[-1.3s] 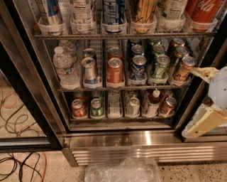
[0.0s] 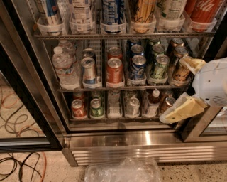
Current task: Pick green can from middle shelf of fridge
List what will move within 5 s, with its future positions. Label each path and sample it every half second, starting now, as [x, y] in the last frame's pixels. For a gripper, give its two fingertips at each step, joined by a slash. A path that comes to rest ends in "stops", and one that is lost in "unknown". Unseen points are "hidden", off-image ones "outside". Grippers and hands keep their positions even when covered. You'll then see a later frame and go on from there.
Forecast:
robot gripper: [161, 119]/[180, 61] [140, 105]/[173, 56] [125, 98]/[166, 56] [116, 95]/[160, 57] [117, 94]/[162, 56] [126, 97]/[171, 68] [131, 105]/[176, 78] [132, 110]/[179, 83] [134, 116]/[182, 87] [128, 113]/[177, 83] [123, 111]/[172, 79]

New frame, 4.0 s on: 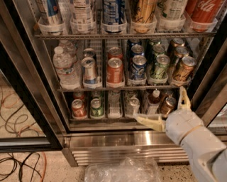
robot gripper: [134, 116]/[182, 87] [128, 113]/[177, 83] [123, 111]/[172, 79] [122, 108]/[172, 81] [121, 104]/[173, 86] [126, 102]/[178, 88] [131, 100]/[184, 90] [131, 97]/[184, 89] [134, 92]/[186, 87] [136, 89]/[184, 84] [138, 87]/[181, 82]

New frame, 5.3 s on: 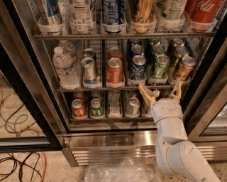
robot gripper: [140, 85]/[179, 80] [141, 83]/[178, 79] [142, 82]/[177, 78] [143, 79]/[176, 76] [145, 73]/[174, 71] [147, 69]/[175, 68] [148, 66]/[176, 65] [148, 62]/[174, 61] [150, 60]/[172, 60] stops

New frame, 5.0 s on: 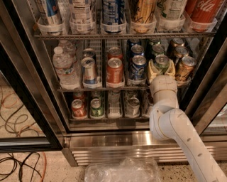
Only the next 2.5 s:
green can: [160, 67] [162, 64] [163, 61] [165, 62] [166, 73] [166, 86]
green can: [156, 57] [156, 57] [156, 58] [157, 60] [160, 67] [160, 67]
green can: [153, 48] [153, 49] [153, 49] [153, 51] [155, 57] [156, 57]
robot gripper: [151, 60]/[171, 60] [152, 57]/[173, 56] [153, 53]/[175, 53] [154, 55]/[177, 55] [155, 67]/[178, 66] [155, 82]/[178, 77]

